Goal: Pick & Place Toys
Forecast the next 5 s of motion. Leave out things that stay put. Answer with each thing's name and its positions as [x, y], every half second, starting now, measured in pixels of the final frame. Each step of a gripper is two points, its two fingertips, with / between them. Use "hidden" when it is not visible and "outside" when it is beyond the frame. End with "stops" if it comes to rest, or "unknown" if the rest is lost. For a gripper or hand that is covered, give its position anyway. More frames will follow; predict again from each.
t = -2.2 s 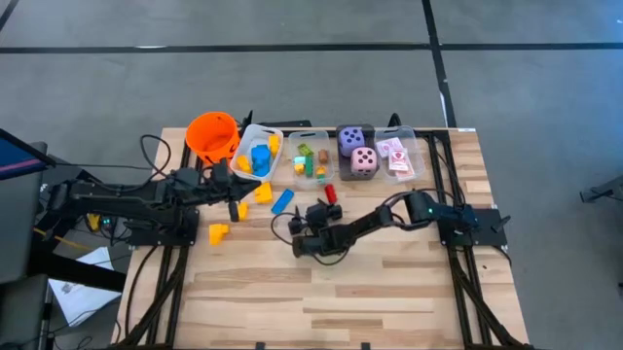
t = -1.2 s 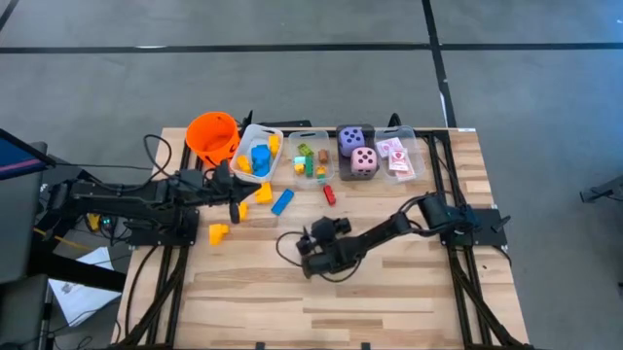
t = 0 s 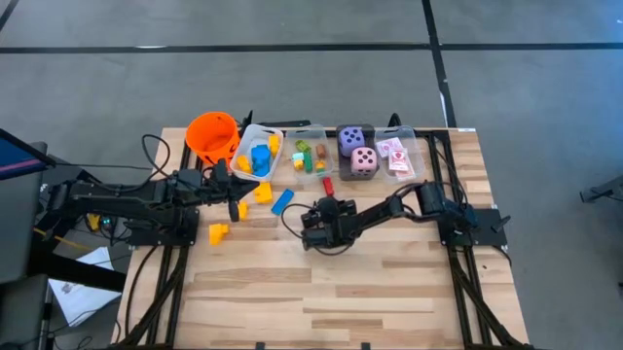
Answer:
red brick: [328, 187] [327, 187] [327, 187] [327, 187] [326, 187] [319, 192] [311, 191] [308, 169] [317, 140] hidden [314, 163]
robot's left gripper: [260, 183]/[260, 183] [260, 183]/[260, 183] [260, 183]/[260, 183] [260, 183]/[260, 183] [259, 185]/[259, 185] [259, 185]/[259, 185] [260, 185]/[260, 185] [260, 193]/[260, 193] stops
robot's right gripper: [316, 201]/[331, 197] [319, 223]/[329, 219] [320, 216]/[339, 209] [321, 204]/[342, 198] [316, 196]/[336, 190] [320, 194]/[325, 193] [310, 209]/[315, 206] [306, 182]/[312, 179] [319, 143]/[327, 140] [304, 168]/[319, 151] [330, 247]/[343, 223]

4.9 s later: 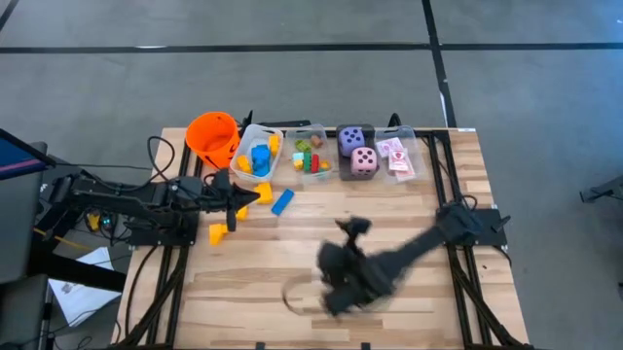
flat blue brick: [282, 201] [282, 201] [282, 201] [282, 201] [282, 201] [282, 201] [283, 201] [288, 209] [292, 213] [296, 211] [302, 218]
robot's left gripper: [261, 195]/[261, 195] [262, 190]/[262, 190] [263, 187]/[263, 187] [266, 195]/[271, 205] [263, 206]/[274, 216] [270, 204]/[281, 214] [274, 202]/[284, 211] [284, 221]/[288, 227] [282, 186]/[287, 191] [291, 203]/[294, 208] [294, 219]/[295, 224]
robot's right gripper: [322, 239]/[335, 215] [380, 213]/[397, 197] [361, 243]/[362, 222] [319, 236]/[322, 215] [311, 229]/[317, 208] [311, 220]/[318, 202] [311, 220]/[318, 202] [312, 221]/[319, 203] [309, 221]/[317, 202] [310, 221]/[317, 202] [307, 230]/[313, 210]

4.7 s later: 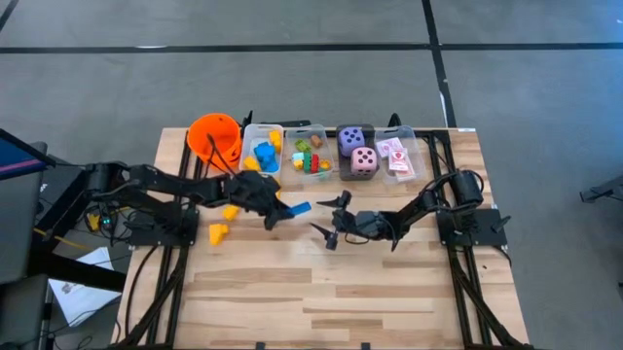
flat blue brick: [298, 210] [304, 222] [307, 229] [308, 232] [306, 214] [302, 173] [300, 166] stops
robot's left gripper: [292, 211]/[294, 216] [300, 226]/[301, 230] [301, 230]/[302, 234] [298, 231]/[300, 236] [299, 226]/[298, 235] [283, 186]/[282, 201] [278, 186]/[280, 199] [279, 199]/[280, 213] [251, 192]/[260, 204] [230, 203]/[239, 213] [225, 203]/[235, 213]
robot's right gripper: [310, 222]/[316, 202] [304, 236]/[308, 215] [303, 240]/[306, 219] [305, 231]/[306, 225] [309, 219]/[310, 217] [304, 178]/[306, 176] [296, 149]/[302, 144] [286, 189]/[295, 175] [301, 225]/[310, 210] [312, 233]/[320, 219] [312, 235]/[320, 221]

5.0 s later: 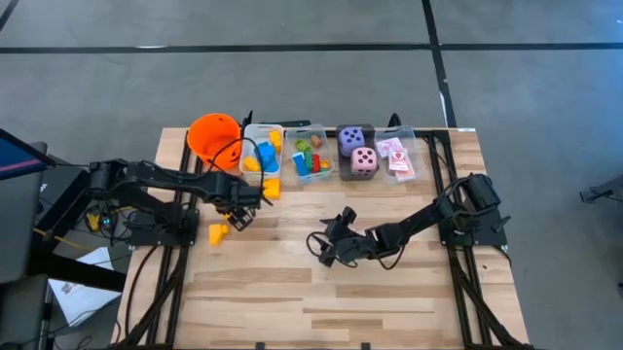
small yellow block: [230, 212] hidden hidden hidden hidden hidden hidden hidden hidden hidden [276, 197]
robot's left gripper: [225, 203]/[235, 213] [225, 217]/[234, 225] [225, 219]/[235, 225] [230, 225]/[240, 229] [238, 224]/[247, 228] [269, 222]/[269, 232] [251, 207]/[246, 219] [233, 206]/[224, 218] [240, 204]/[230, 214] [239, 208]/[233, 215] [269, 205]/[267, 213]

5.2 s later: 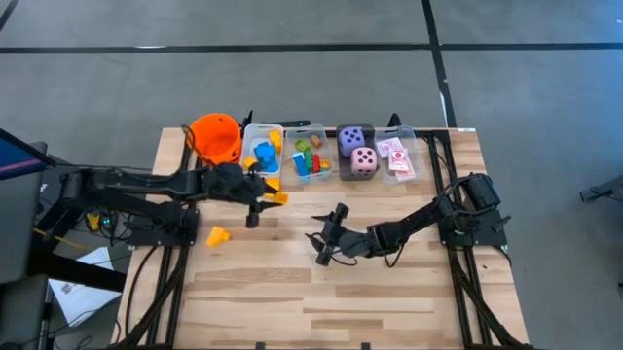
small yellow block: [276, 197] [263, 151] [259, 137] stops
stepped yellow block: [218, 236] [218, 236] [218, 236] [218, 236] [218, 236] [218, 236] [218, 236] [233, 229] [251, 220] [270, 212] [266, 165]
robot's left gripper: [282, 196]/[281, 204] [263, 149]/[268, 156] [259, 147]/[272, 163] [262, 193]/[265, 213] [226, 222]/[239, 235] [211, 232]/[226, 244] [207, 232]/[222, 245] [212, 235]/[225, 245] [215, 241]/[222, 245] [267, 228]/[271, 233] [268, 168]/[275, 172]

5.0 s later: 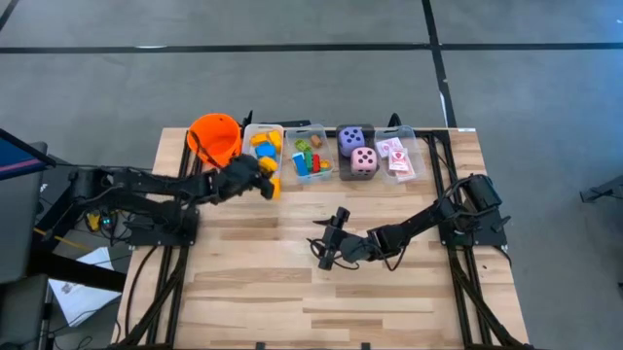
stepped yellow block: [266, 165] [258, 149] [270, 163] stops
robot's left gripper: [268, 168]/[275, 172] [255, 146]/[264, 151] [256, 147]/[270, 155] [272, 171]/[282, 181] [278, 194]/[287, 209] [265, 195]/[281, 207] [273, 194]/[289, 204] [269, 191]/[285, 201] [268, 192]/[284, 203] [268, 193]/[282, 203] [263, 202]/[277, 211]

